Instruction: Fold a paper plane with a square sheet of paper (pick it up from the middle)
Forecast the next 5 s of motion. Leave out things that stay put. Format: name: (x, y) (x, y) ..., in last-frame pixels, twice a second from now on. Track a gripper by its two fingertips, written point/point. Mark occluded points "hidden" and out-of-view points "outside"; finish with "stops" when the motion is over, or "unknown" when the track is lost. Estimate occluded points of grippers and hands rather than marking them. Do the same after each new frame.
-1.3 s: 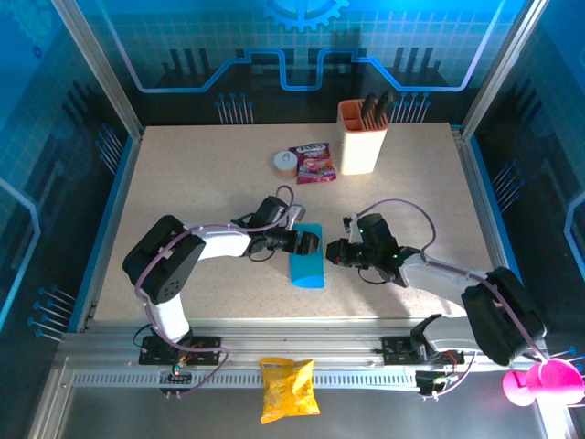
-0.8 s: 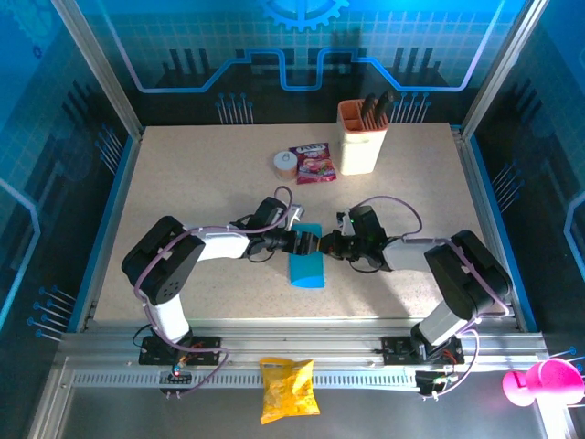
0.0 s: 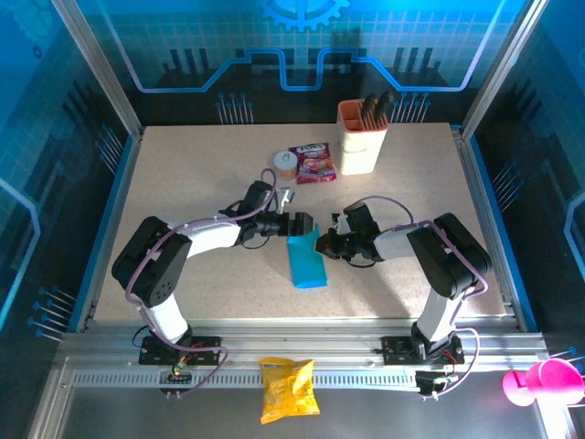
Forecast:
robot's left gripper: (292, 226)/(312, 226) (294, 225)/(314, 224) (289, 230)/(309, 229) (303, 251)/(304, 251) (296, 261)/(297, 261) (298, 267)/(299, 267) (300, 266)/(300, 266) (300, 266)/(301, 266) (297, 265)/(301, 266) (298, 282)/(298, 282) (300, 282)/(301, 282)

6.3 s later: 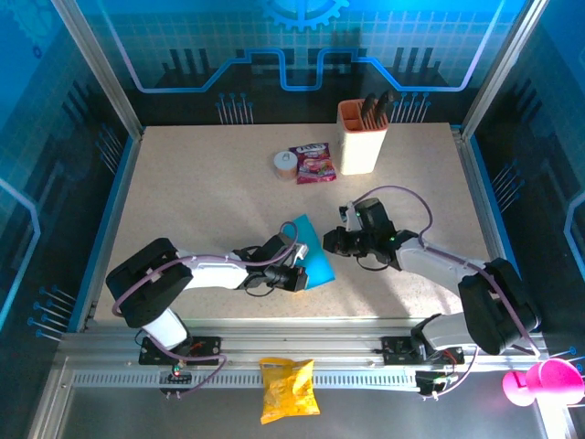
robot's left gripper: (304, 282)/(305, 282) (304, 283)/(304, 283) (302, 282)/(303, 282) (299, 264)/(299, 264) (300, 271)/(301, 271) (302, 256)/(302, 256) (301, 259)/(301, 259) (302, 233)/(302, 233) (300, 243)/(301, 243) (299, 233)/(300, 233) (299, 234)/(299, 234)
robot's right gripper: (322, 244)/(323, 244) (310, 265)/(310, 265) (313, 267)/(313, 267) (313, 266)/(313, 267) (313, 266)/(313, 266) (313, 266)/(313, 266) (313, 266)/(313, 266) (313, 266)/(313, 266) (314, 267)/(315, 267) (313, 267)/(315, 267) (324, 231)/(332, 235)

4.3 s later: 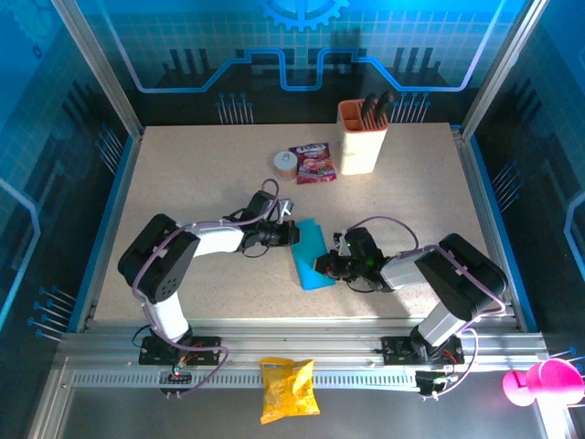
robot's left gripper: (299, 237)/(299, 237) (299, 234)/(300, 234) (300, 236)/(300, 236) (308, 240)/(308, 240) (308, 244)/(309, 244) (308, 246)/(308, 246) (307, 243)/(307, 243) (297, 232)/(297, 232) (294, 237)/(294, 237) stops
robot's right gripper: (315, 267)/(315, 267) (313, 241)/(318, 243) (322, 241)/(331, 246) (315, 238)/(323, 242) (319, 242)/(320, 243) (319, 245)/(319, 245) (322, 250)/(322, 250) stops

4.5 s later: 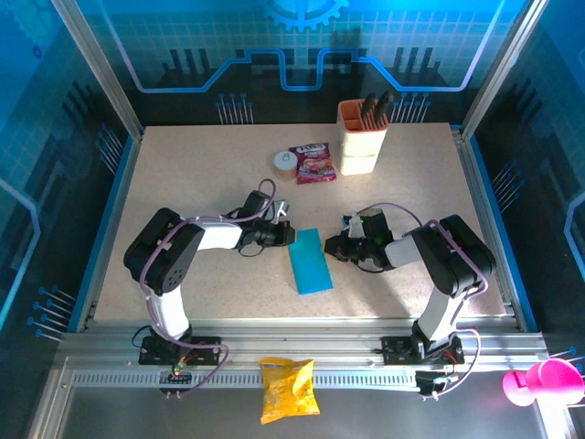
robot's left gripper: (295, 238)/(295, 238) (296, 241)/(296, 241) (297, 241)/(297, 241) (297, 241)/(297, 241) (298, 241)/(298, 241) (300, 243)/(300, 243) (301, 244)/(301, 244) (301, 243)/(301, 243) (301, 243)/(302, 243) (301, 238)/(301, 238) (288, 215)/(289, 215)
robot's right gripper: (322, 250)/(322, 250) (324, 247)/(326, 249) (305, 240)/(306, 240) (291, 262)/(291, 262) (293, 268)/(293, 268) (295, 285)/(295, 285) (304, 306)/(304, 306) (314, 281)/(314, 281) (297, 283)/(297, 283) stops

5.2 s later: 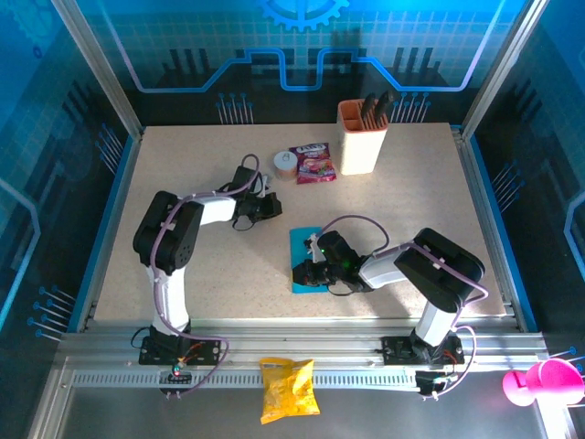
robot's left gripper: (280, 211)/(281, 211) (296, 242)/(296, 242) (297, 244)/(298, 244) (298, 245)/(298, 245) (299, 247)/(299, 247) (298, 243)/(298, 243) (298, 243)/(299, 243) (302, 245)/(302, 245) (303, 262)/(303, 262) (303, 264)/(303, 264) (301, 258)/(301, 258)
robot's right gripper: (294, 280)/(294, 280) (292, 281)/(292, 281) (291, 280)/(292, 280) (294, 286)/(294, 286) (299, 297)/(299, 297) (317, 287)/(317, 287) (301, 286)/(301, 286) stops

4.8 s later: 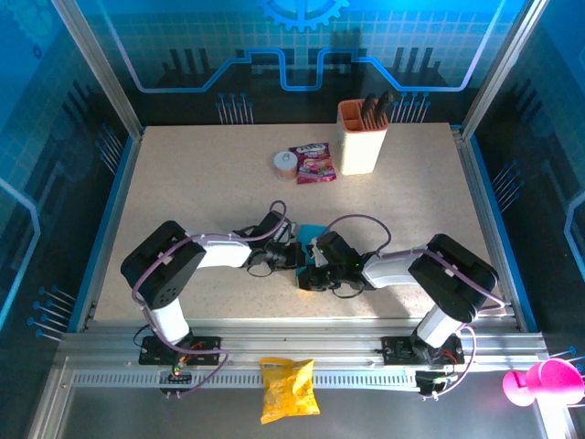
robot's left gripper: (303, 262)/(304, 262) (298, 243)/(298, 243) (296, 237)/(296, 237) (296, 234)/(296, 234) (295, 229)/(296, 229) (295, 222)/(295, 222) (288, 207)/(288, 207) (274, 193)/(277, 193) (284, 246)/(293, 247) (293, 245)/(302, 246) (293, 247)/(301, 249)
robot's right gripper: (300, 285)/(300, 285) (299, 286)/(299, 286) (298, 286)/(298, 286) (296, 285)/(296, 285) (295, 284)/(295, 284) (294, 283)/(294, 283) (291, 280)/(292, 280) (290, 252)/(299, 252) (329, 257)/(344, 258) (329, 268)/(341, 272) (323, 272)/(332, 275)

